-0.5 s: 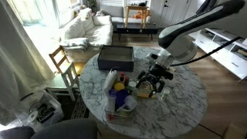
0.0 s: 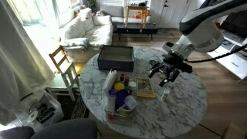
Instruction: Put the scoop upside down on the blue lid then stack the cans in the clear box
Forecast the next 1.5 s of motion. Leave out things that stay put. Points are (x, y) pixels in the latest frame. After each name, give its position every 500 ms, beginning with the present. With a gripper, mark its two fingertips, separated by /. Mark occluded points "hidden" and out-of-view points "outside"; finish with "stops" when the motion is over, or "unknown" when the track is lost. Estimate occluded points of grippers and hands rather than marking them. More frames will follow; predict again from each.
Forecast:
gripper: (149, 79)/(160, 86) (160, 68)/(167, 73) (168, 65)/(169, 70) (169, 68)/(171, 75)

